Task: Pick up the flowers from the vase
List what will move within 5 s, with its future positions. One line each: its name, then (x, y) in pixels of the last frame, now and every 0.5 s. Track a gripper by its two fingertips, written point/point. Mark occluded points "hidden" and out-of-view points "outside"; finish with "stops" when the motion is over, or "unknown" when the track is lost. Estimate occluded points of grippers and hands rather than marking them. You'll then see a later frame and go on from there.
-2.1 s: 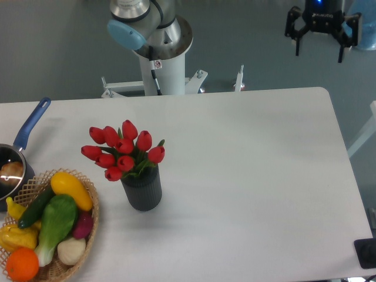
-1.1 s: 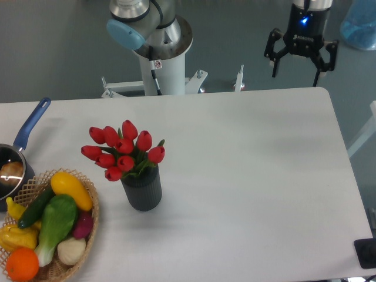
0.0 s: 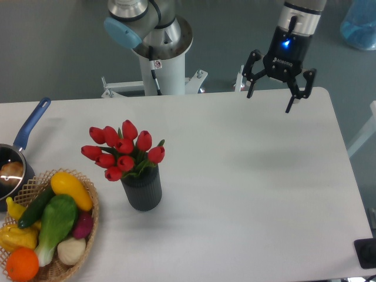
gripper: (285, 111)/(250, 98) (269, 118)/(236, 103) (244, 127)/(214, 109) (213, 140)/(187, 118) (191, 145)/(168, 120) (178, 148)/(156, 122) (169, 157)/(147, 131) (161, 165)/(140, 138) (152, 168)/(132, 139) (147, 169)/(127, 140) (146, 170)/(127, 140)

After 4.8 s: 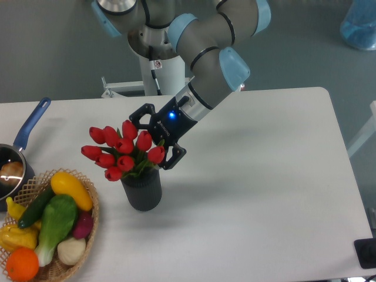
red tulip bouquet: (125, 154) (123, 154) (118, 153) (120, 155) (122, 155) (124, 149) (127, 138) (124, 126) (122, 112) (125, 106) (130, 100)
gripper: (147, 169)/(127, 140) (144, 169)/(126, 143) (137, 165)/(128, 151) (136, 164)/(130, 154) (137, 163)/(131, 155) (139, 159)/(133, 151) (142, 151)/(135, 143) (138, 141)/(131, 132) (136, 129)/(128, 121) (139, 124)/(131, 115) (143, 121)/(135, 113)

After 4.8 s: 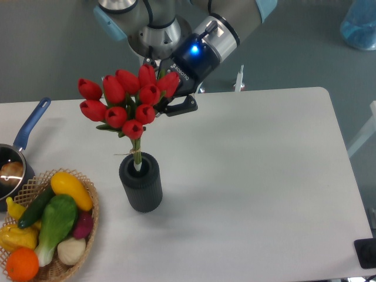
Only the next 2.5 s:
red tulip bouquet: (128, 103) (133, 94) (157, 88) (220, 97) (264, 111) (281, 110)
gripper: (142, 122)/(134, 114) (144, 114)/(136, 106) (168, 109)/(160, 102) (233, 115)/(224, 110) (270, 126)/(262, 122) (287, 121)/(278, 117)

